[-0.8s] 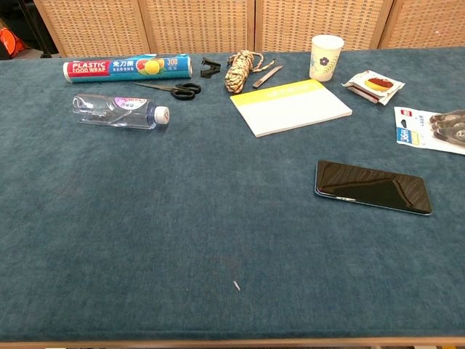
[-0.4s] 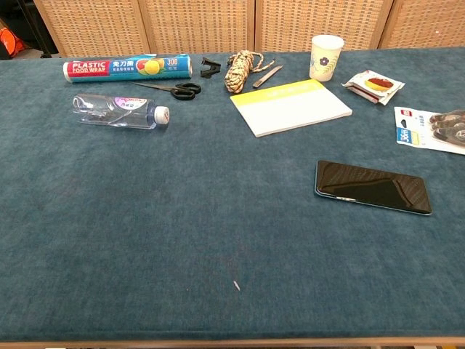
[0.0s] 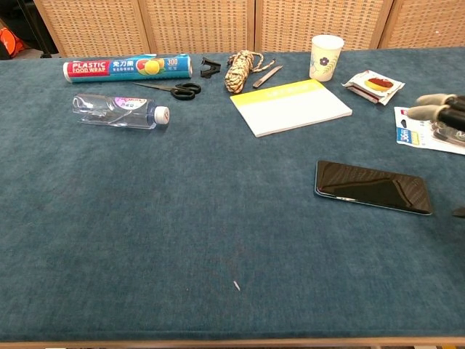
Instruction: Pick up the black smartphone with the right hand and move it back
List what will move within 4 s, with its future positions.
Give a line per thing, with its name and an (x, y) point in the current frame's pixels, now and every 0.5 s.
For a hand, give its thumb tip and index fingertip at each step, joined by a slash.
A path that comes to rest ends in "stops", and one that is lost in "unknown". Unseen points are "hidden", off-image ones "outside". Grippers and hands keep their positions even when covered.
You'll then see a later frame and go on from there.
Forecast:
smartphone with black screen and teal back: (373, 188) (373, 188) (373, 188) (373, 188) (373, 184) (366, 170) (363, 154) (360, 142) (360, 142)
five-fingered robot hand: (453, 213)/(407, 113) (401, 195)/(360, 131) (371, 200)/(334, 143) (370, 210)/(335, 152) (375, 206)/(342, 157) (370, 187)/(342, 154) (370, 141)/(351, 127) (374, 101)/(360, 92) (384, 102)/(362, 58)

